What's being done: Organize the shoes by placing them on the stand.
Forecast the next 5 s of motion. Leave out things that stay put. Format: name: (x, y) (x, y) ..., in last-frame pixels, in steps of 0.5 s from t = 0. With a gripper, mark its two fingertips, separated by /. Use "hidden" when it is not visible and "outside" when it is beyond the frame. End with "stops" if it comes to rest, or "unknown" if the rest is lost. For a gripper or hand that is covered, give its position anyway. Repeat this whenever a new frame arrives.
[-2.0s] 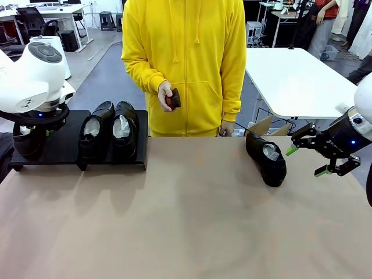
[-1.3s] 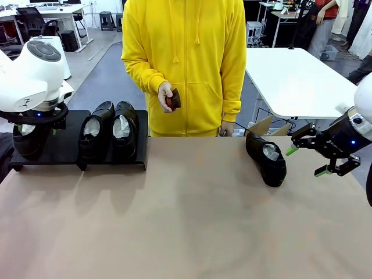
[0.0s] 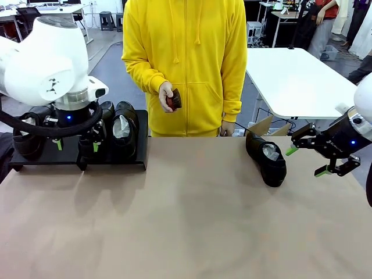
black leather shoe with paper stuffing: (266, 159) (266, 159) (266, 159) (266, 159) (266, 159) (266, 159) (266, 159) (267, 159) (278, 164) (285, 166) (258, 181)
robot's right gripper: (314, 174)/(288, 154) (298, 144)/(270, 134) (281, 137)/(255, 135) (272, 146)/(246, 144) (268, 156)/(243, 156) (266, 157)/(243, 157) (262, 159)/(251, 159) (259, 158)/(257, 158) (269, 149)/(267, 149) (274, 161)/(272, 160) (256, 167)/(254, 166)

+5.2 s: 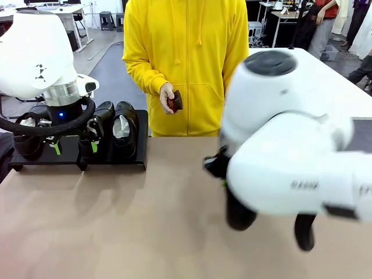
black leather shoe with paper stuffing: (239, 191) (208, 207) (200, 210) (198, 212) stops
robot's left gripper: (94, 150)/(62, 152) (94, 150)/(62, 152) (94, 150)/(62, 152) (94, 150)/(62, 152) (94, 150)/(62, 152) (94, 150)/(62, 152) (94, 150)/(62, 152) (118, 157)/(86, 160) (169, 183)/(137, 188) (171, 185)/(139, 190) (185, 202)/(151, 204)
robot's right gripper: (225, 184)/(223, 184) (195, 203)/(193, 203) (189, 210)/(182, 209) (197, 202)/(173, 196) (204, 203)/(172, 196) (203, 203)/(171, 195) (209, 194)/(176, 189) (283, 165)/(249, 154) (299, 174)/(269, 158) (297, 170)/(265, 155) (297, 171)/(266, 156)

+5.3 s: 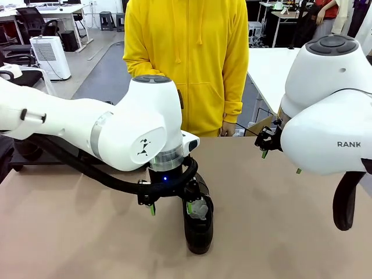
black leather shoe with paper stuffing: (198, 212) (198, 212) (197, 212) (189, 209) (176, 203) (155, 185) (139, 167) (97, 140) (66, 112) (55, 108) (55, 118)
robot's left gripper: (189, 210)/(156, 211) (191, 216)/(159, 216) (187, 218)/(168, 218) (187, 218)/(184, 218) (172, 218)/(171, 217) (128, 170)/(126, 169) (139, 183)/(137, 183) (84, 141)/(82, 141) (48, 115)/(47, 115) (33, 113)/(32, 113) (41, 123)/(40, 122)

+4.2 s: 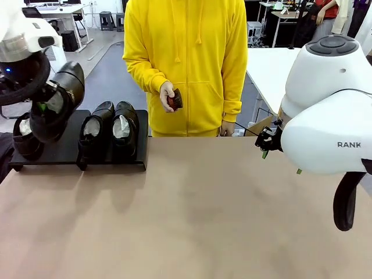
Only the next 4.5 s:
black leather shoe with paper stuffing: (57, 102) (54, 113) (57, 119) (63, 121) (66, 123) (64, 126) stops
robot's left gripper: (42, 108)/(40, 107) (36, 121)/(34, 121) (42, 121)/(40, 121) (51, 127)/(50, 127) (55, 129)/(53, 129) (56, 131)/(47, 130) (63, 125)/(40, 120) (57, 120)/(24, 113) stops

